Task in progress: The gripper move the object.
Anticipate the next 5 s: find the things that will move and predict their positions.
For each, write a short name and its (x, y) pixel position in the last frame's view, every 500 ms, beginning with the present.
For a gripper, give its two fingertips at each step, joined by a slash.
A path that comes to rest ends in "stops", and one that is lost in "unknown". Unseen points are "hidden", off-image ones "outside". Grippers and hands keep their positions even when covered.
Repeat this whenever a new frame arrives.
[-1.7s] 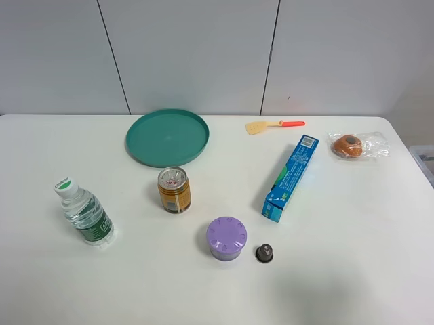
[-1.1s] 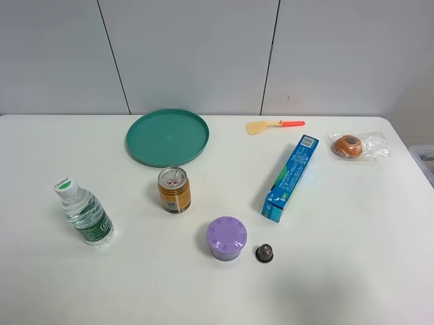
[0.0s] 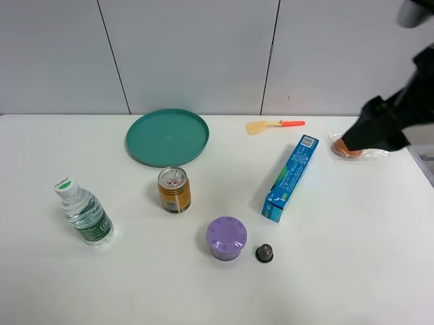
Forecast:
black robot gripper: (349, 149)/(342, 139) (304, 181)/(303, 164) (259, 214)/(264, 190) (224, 241)/(233, 211) (223, 250)/(234, 215) (221, 258)/(234, 220) (219, 262)/(232, 223) (217, 264)/(229, 224) (222, 264)/(232, 223) (223, 264)/(233, 223) (223, 261)/(232, 225)

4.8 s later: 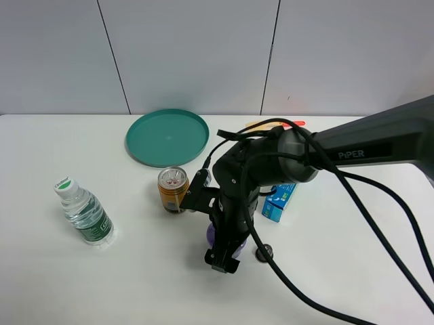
purple lidded round container: (227, 238) (227, 238) (229, 237) (247, 227) (265, 200) (248, 162) (228, 133) (200, 129) (191, 131) (184, 132) (185, 133)
black robot gripper: (223, 265)/(233, 223) (223, 257)/(231, 227) (225, 256)/(233, 226) (242, 247)/(251, 215) (260, 219)/(271, 188) (239, 178)/(256, 154) (216, 146)/(239, 127) (188, 141)/(211, 125) (179, 142)/(202, 126) (174, 143)/(196, 127) (174, 144)/(197, 128)

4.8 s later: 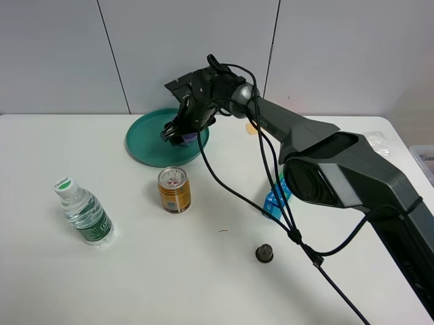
black robot gripper: (174, 144)/(196, 128) (175, 146)/(198, 129) (172, 144)/(202, 125) (176, 131)/(208, 113) (176, 77)/(216, 60) (213, 82)/(257, 62) (269, 116)/(315, 93) outside outside outside outside

